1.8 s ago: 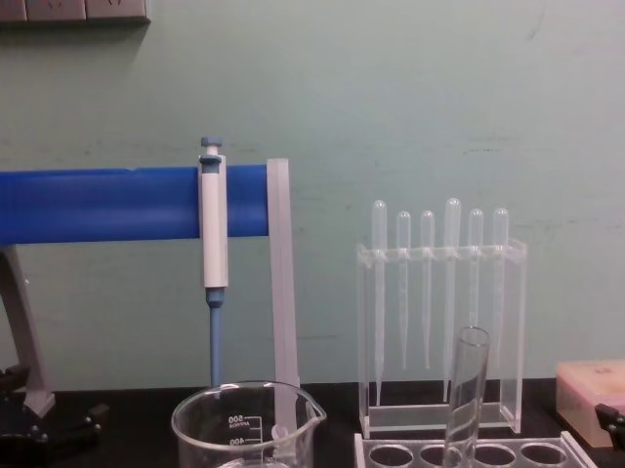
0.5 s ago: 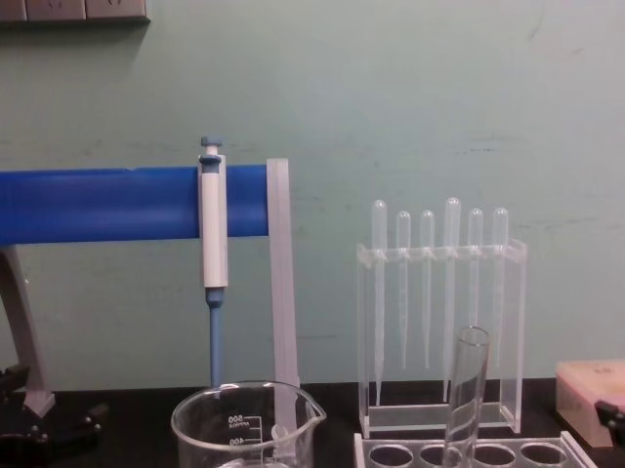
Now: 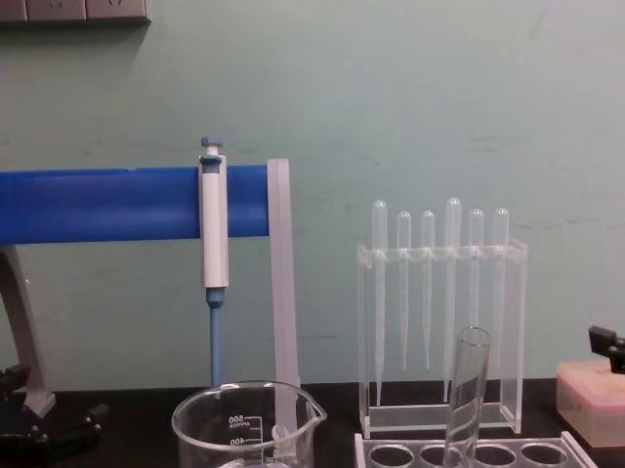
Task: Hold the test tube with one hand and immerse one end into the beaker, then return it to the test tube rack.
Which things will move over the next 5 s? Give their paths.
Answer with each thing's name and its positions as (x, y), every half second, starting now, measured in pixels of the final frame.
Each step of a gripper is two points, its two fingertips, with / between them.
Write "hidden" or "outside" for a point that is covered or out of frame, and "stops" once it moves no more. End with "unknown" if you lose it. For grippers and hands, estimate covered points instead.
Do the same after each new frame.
glass test tube: (461, 447) (461, 447) (461, 447) (461, 447) (461, 446) (460, 446) (461, 445) (468, 436) (471, 403) (459, 329) (391, 262)
robot's right gripper: (599, 339)/outside (616, 391)/outside (555, 440)/(562, 352) (473, 428)/(487, 345) (443, 430)/(457, 348) (443, 426)/(456, 351) (446, 403)/(453, 367) (451, 394)/(455, 375) (456, 353)/(459, 335) (454, 267)/(459, 253) (393, 195)/(400, 186)

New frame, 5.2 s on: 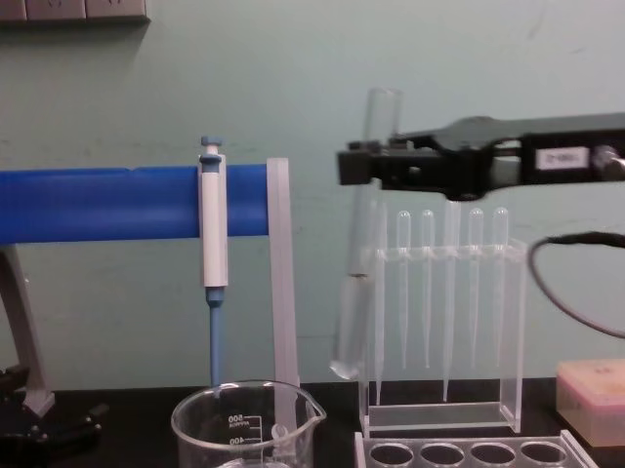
glass test tube: (364, 235) (266, 242) (253, 334) (255, 392) (262, 412) stops
robot's right gripper: (341, 167)/(348, 159) (243, 178)/(253, 170) (223, 281)/(232, 270) (230, 340)/(239, 328) (238, 360)/(247, 346) stops

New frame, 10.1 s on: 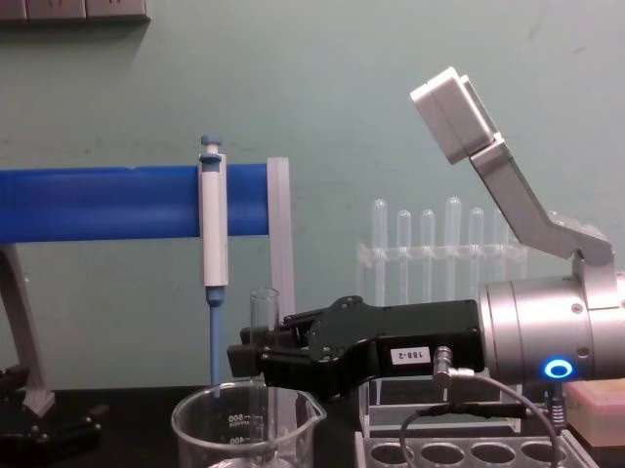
glass test tube: (264, 413) (264, 413) (264, 413) (264, 413) (264, 410) (265, 392) (266, 374) (270, 326) (275, 259) (317, 247) (384, 272)
robot's right gripper: (239, 360)/(248, 346) (238, 360)/(248, 346) (239, 360)/(248, 346) (239, 360)/(248, 346) (239, 360)/(248, 346) (239, 360)/(248, 346) (245, 331)/(253, 318) (235, 256)/(243, 245) (245, 190)/(253, 181) (277, 144)/(285, 137) (357, 163)/(362, 154)

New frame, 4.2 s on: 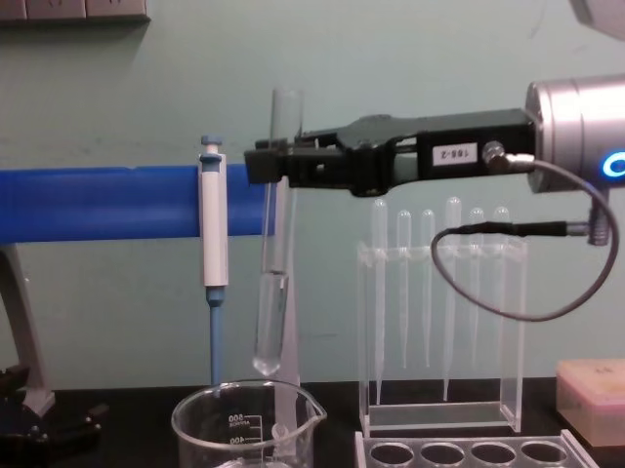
glass test tube: (277, 232) (344, 257) (411, 281) (478, 306) (470, 338) (466, 375) (463, 402) (460, 421) (459, 423) (470, 422) (448, 417)
robot's right gripper: (257, 167)/(264, 158) (298, 141)/(305, 133) (406, 187)/(411, 177) (459, 241)/(463, 231) (451, 278)/(456, 267) (444, 312)/(449, 301) (441, 358)/(446, 345) (436, 374)/(442, 361) (434, 375)/(442, 358) (425, 390)/(445, 345) (430, 356)/(461, 303)

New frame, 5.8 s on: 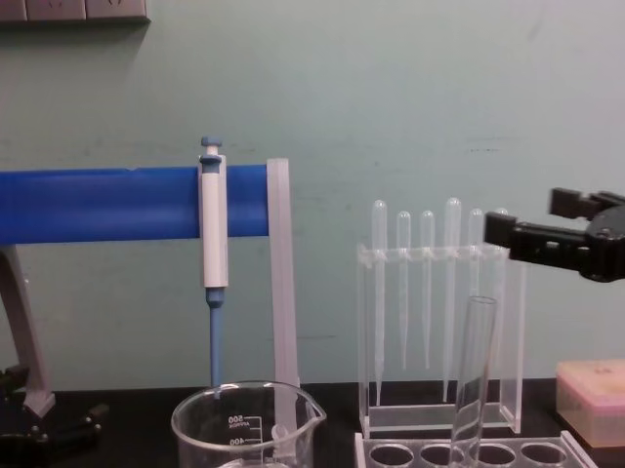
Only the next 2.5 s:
robot's right gripper: (494, 229)/(557, 201) (553, 287)/outside (549, 324)/outside stops

